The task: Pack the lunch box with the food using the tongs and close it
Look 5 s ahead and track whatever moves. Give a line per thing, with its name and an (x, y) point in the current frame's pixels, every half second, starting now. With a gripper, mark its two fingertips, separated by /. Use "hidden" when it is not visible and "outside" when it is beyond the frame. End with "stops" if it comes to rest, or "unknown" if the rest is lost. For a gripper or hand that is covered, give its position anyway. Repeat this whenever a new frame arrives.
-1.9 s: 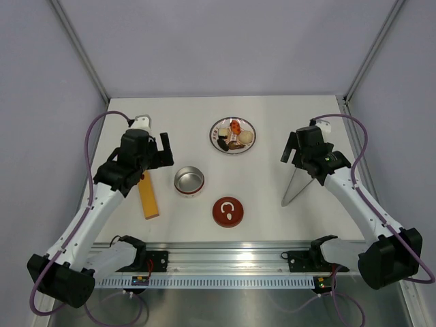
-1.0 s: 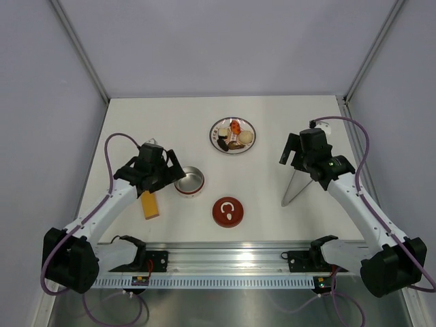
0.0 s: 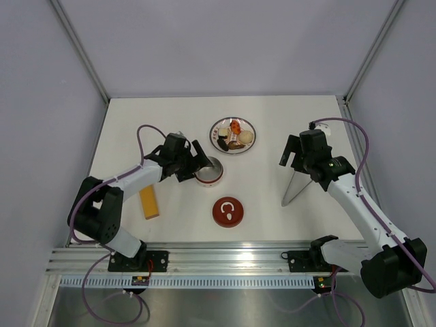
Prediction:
metal tongs: (298, 181) (298, 181) (298, 181) (297, 179) (291, 171) (287, 166) (289, 167) (290, 167) (288, 166) (282, 164) (282, 165)
robot's left gripper: (194, 175)/(212, 164) (200, 167)/(218, 158) (179, 153)/(201, 147) (177, 154)/(199, 149) (175, 157)/(198, 152) (175, 158)/(197, 153) (175, 161)/(197, 155) stops
robot's right gripper: (284, 159)/(307, 165) (286, 167)/(308, 175) (290, 186)/(309, 199) (287, 181)/(306, 191) (281, 170)/(301, 173) (273, 170)/(294, 169) (280, 162)/(301, 168) (288, 166)/(307, 176) (281, 160)/(299, 168) (275, 158)/(294, 165) (274, 170)/(294, 176)

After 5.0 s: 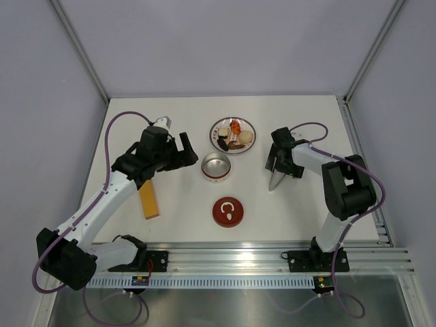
metal tongs: (282, 165) (285, 166) (285, 166) (281, 165) (279, 164) (279, 166) (278, 159) (271, 148) (260, 137) (253, 136) (246, 138)
robot's left gripper: (175, 162)/(197, 157) (175, 164)/(197, 159) (174, 163)/(196, 158) (174, 164)/(196, 159) (174, 165)/(196, 160) (174, 165)/(196, 160) (169, 163)/(192, 158) (161, 162)/(185, 157) (157, 162)/(181, 157) stops
robot's right gripper: (274, 170)/(294, 176) (276, 168)/(296, 175) (277, 165)/(294, 172) (273, 165)/(286, 167) (269, 166)/(287, 168) (276, 168)/(279, 168) (273, 159)/(278, 159) (266, 149)/(273, 150) (255, 138)/(263, 138) (249, 140)/(258, 139) (243, 140)/(252, 140)

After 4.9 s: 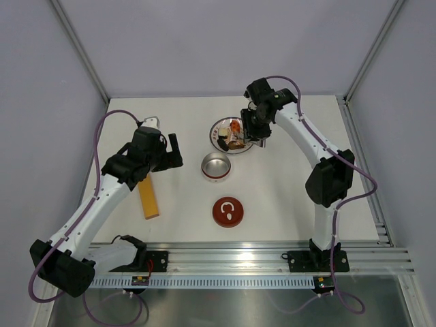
metal tongs: (248, 138) (240, 136) (233, 135) (232, 136) (231, 138) (230, 139) (230, 141) (230, 135) (233, 136) (233, 144) (228, 159)
white sushi roll piece: (223, 133) (223, 133) (223, 133) (223, 133) (223, 133) (223, 133) (223, 133) (223, 129) (226, 129) (225, 136) (219, 151)
robot's right gripper: (245, 142)/(254, 141) (235, 137)/(245, 137) (227, 139)/(238, 139) (226, 137)/(238, 137) (225, 141)/(238, 140) (224, 142)/(237, 141) (224, 143)/(234, 142) (225, 138)/(234, 137) (228, 134)/(237, 133) (228, 145)/(237, 144) (224, 163)/(232, 161)

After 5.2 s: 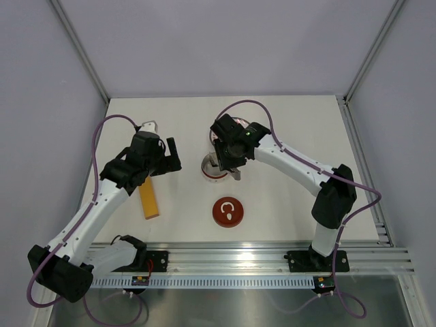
metal tongs: (225, 168) (222, 169) (221, 169) (223, 165) (227, 156) (232, 147) (234, 147) (234, 149) (237, 147) (236, 142) (238, 139)
white sushi roll piece: (215, 161) (212, 163) (214, 168) (216, 172) stops
black spiky food piece: hidden hidden hidden hidden hidden (223, 144) (223, 144) (224, 143) (228, 139) (228, 135) (228, 131)
robot's right gripper: (222, 169)/(231, 166) (219, 170)/(228, 168) (216, 172)/(229, 168) (217, 170)/(230, 167) (221, 155)/(234, 152) (228, 151)/(240, 148) (231, 152)/(241, 149) (231, 153)/(240, 151) (234, 150)/(242, 149) (234, 147)/(240, 145) (234, 141)/(240, 140)

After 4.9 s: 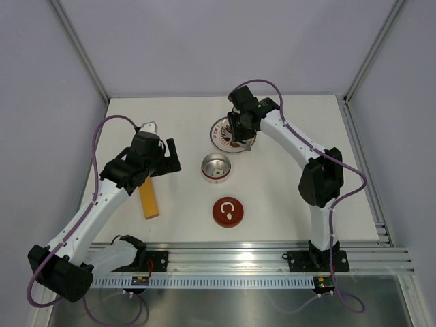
metal tongs: (237, 138) (242, 142) (238, 152) (235, 162) (236, 164) (243, 155) (248, 148) (247, 147) (245, 145) (240, 140) (239, 140)
black spiky food piece: (228, 131) (229, 132) (225, 144) (220, 156) (218, 162) stops
robot's right gripper: (234, 141)/(240, 140) (238, 145)/(244, 143) (232, 170)/(237, 167) (231, 171)/(238, 167) (230, 171)/(239, 165) (234, 157)/(242, 153) (250, 149)/(258, 148) (246, 155)/(253, 154) (241, 154)/(248, 152) (234, 149)/(241, 148) (235, 145)/(242, 144)

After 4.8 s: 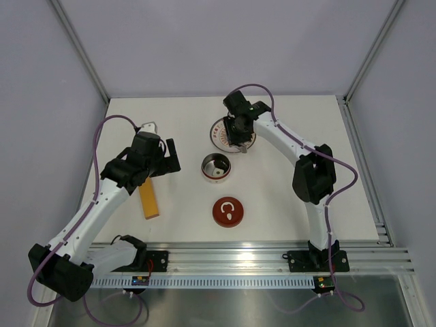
metal tongs: (237, 138) (240, 143) (244, 149) (246, 146) (248, 141) (248, 143) (245, 146) (242, 148) (246, 148) (241, 146) (237, 144)
robot's right gripper: (231, 145)/(238, 144) (241, 146)/(248, 144) (241, 153)/(248, 151) (235, 155)/(242, 153) (245, 146)/(253, 145) (245, 149)/(252, 147) (242, 152)/(249, 151) (238, 154)/(245, 153) (245, 155)/(252, 153) (240, 155)/(247, 153) (232, 150)/(238, 148)

